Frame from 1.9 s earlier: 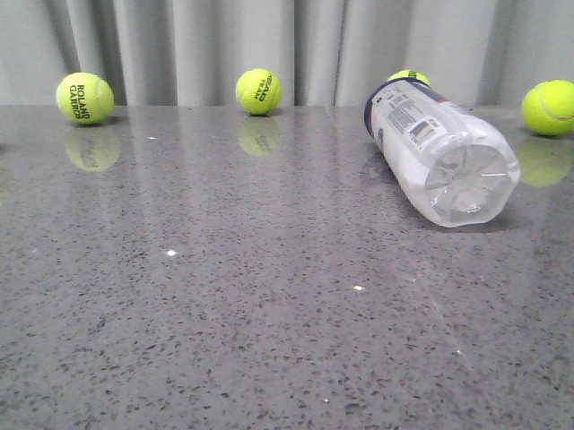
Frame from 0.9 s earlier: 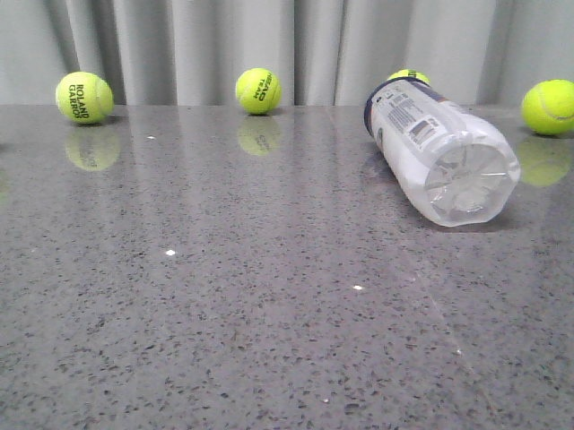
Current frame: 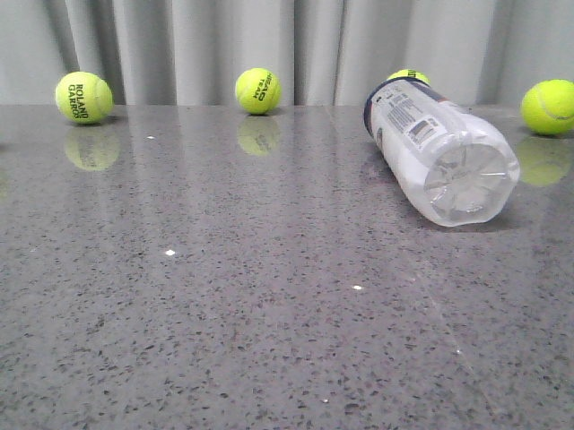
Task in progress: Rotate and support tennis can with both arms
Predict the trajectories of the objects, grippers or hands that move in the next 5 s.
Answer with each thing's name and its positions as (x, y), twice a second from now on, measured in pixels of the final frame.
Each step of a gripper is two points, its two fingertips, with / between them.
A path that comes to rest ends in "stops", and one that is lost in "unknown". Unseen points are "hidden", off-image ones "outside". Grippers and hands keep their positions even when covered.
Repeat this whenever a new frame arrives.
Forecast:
white tennis ball can: (439, 150) (439, 150) (439, 150) (439, 150) (440, 150) (434, 139) (390, 87) (312, 66) (291, 108) (284, 138) (284, 143)
robot's right gripper: outside outside outside/(494, 9) (384, 77)/(458, 88) (369, 128)/(441, 139) (374, 135)/(432, 144) (315, 65)/(362, 64) (266, 72)/(288, 50) (253, 141)/(260, 113) (254, 158)/(256, 124) (254, 160)/(254, 123)

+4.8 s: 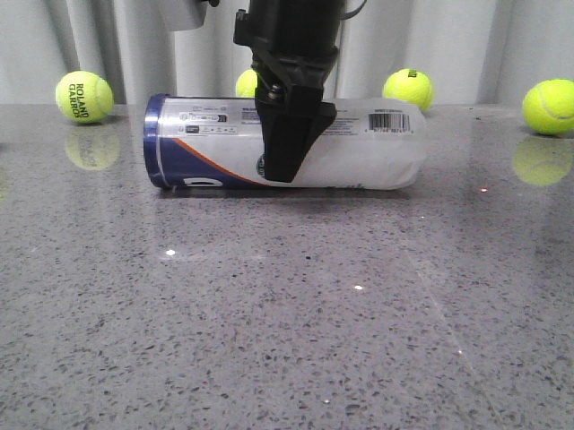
robot's right gripper: (254, 159)/(254, 122) (257, 162)/(257, 126) (260, 111)/(260, 74) (280, 67)/(303, 41) (296, 22)/(327, 16) outside outside outside outside outside outside

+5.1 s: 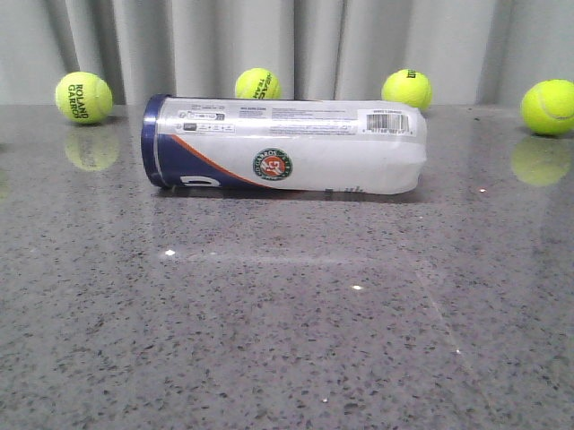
white tennis ball can: (283, 144) (283, 144) (283, 144) (283, 144) (283, 144) (283, 146) (287, 141) (290, 128) (273, 88) (231, 4) (199, 23)
robot's left gripper: outside outside outside/(2, 11) (90, 104)/(127, 70) (152, 137)/(178, 92) (175, 138)/(198, 90) (190, 149)/(209, 109) (207, 110)/(210, 102) (210, 47)/(212, 40) outside outside

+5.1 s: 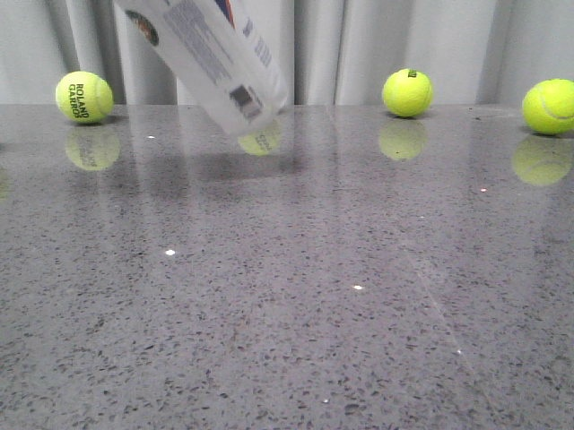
white tennis ball can: (193, 27) (190, 64) (196, 64) (228, 59) (263, 56) stops

